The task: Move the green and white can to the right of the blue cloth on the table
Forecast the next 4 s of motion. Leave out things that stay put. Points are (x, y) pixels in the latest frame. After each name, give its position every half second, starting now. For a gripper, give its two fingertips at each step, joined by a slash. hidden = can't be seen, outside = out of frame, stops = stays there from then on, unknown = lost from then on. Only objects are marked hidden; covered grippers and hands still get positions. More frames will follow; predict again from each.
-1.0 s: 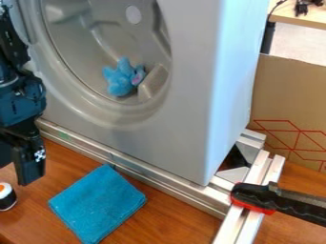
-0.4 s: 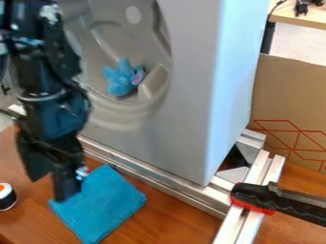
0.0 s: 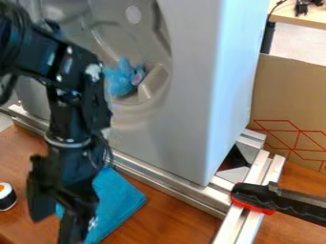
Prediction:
green and white can: hidden hidden hidden hidden hidden hidden (154, 242) (160, 211) (159, 203)
black robot gripper: (70, 242)/(41, 220) outside outside outside outside outside outside (148, 229)/(117, 214) (131, 217)/(101, 202)

